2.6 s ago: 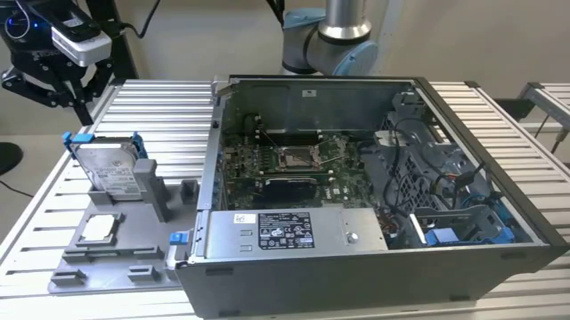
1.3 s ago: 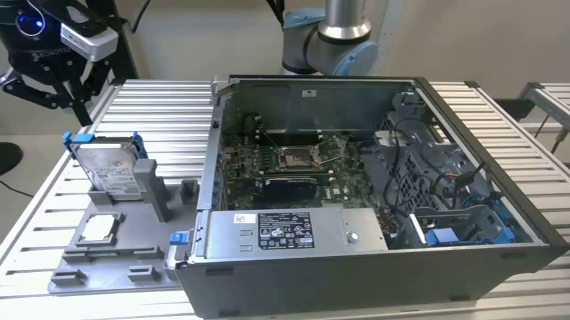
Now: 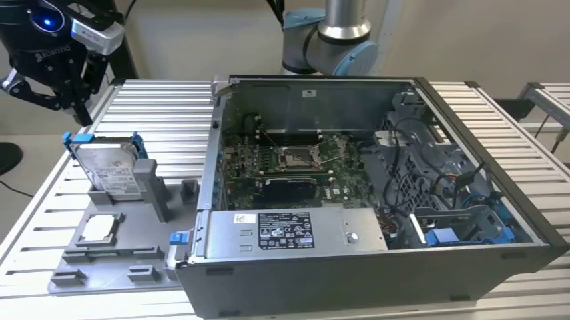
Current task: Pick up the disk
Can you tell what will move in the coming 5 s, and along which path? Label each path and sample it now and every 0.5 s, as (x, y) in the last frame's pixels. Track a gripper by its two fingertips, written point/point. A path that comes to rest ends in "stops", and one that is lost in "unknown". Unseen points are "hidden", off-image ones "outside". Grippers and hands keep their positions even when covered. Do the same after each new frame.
gripper: (84, 122)/(84, 122) (84, 122)/(84, 122) (84, 122)/(84, 122) (84, 123)/(84, 123) (82, 123)/(82, 123) (81, 124)/(81, 124) (80, 124)/(80, 124) (75, 125)/(75, 125) (73, 127)/(73, 127) (73, 127)/(73, 127) (84, 104)/(51, 139)

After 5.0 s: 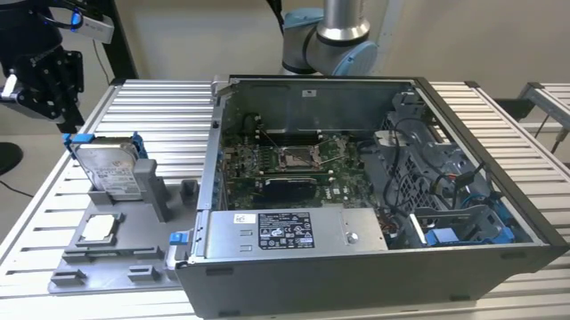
gripper: (84, 104)/(51, 139) (84, 104)/(51, 139) (85, 105)/(52, 140) (86, 107)/(55, 143) (88, 110)/(59, 146) (90, 113)/(64, 149) (93, 117)/(68, 152) (95, 120)/(71, 156) (96, 125)/(75, 160) (99, 129)/(79, 164) (101, 133)/(82, 168)

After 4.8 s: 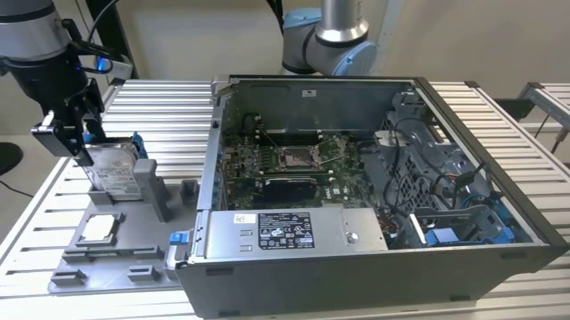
gripper: (100, 131)/(80, 167) (102, 135)/(83, 171) (103, 139)/(86, 174) (105, 141)/(88, 176) (105, 141)/(88, 177) (100, 163)/(100, 163) stops

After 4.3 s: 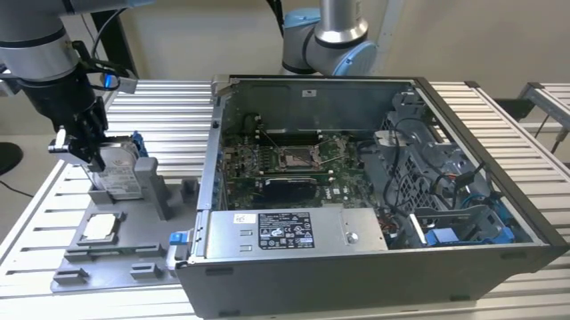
gripper: (100, 163)/(100, 163) (99, 162)/(99, 162) (99, 161)/(99, 161) (99, 162)/(99, 162) (100, 159)/(100, 159) (100, 159)/(100, 159) (101, 159)/(101, 159) (101, 159)/(101, 159) (100, 158)/(100, 158) (97, 154)/(97, 154) (94, 150)/(94, 150)

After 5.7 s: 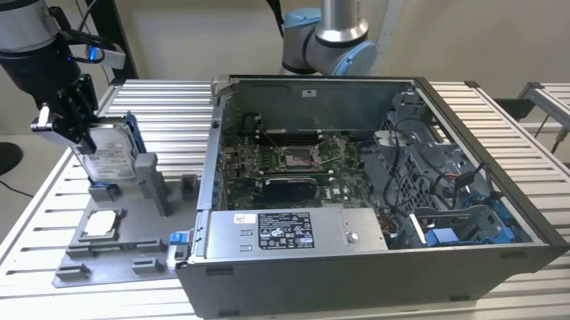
hard disk in blue caddy: (107, 149) (103, 140) (99, 130) (94, 119) (87, 107) (81, 93) (75, 81) (70, 72) (66, 63) (61, 54) (57, 44)
gripper: (89, 143)/(89, 143) (83, 133)/(83, 133) (77, 121)/(77, 121) (71, 110)/(71, 110) (64, 97)/(64, 97) (57, 82)/(57, 82) (49, 67)/(49, 67) (41, 52)/(41, 52) (33, 36)/(33, 36) (27, 26)/(27, 26) (30, 26)/(30, 26)

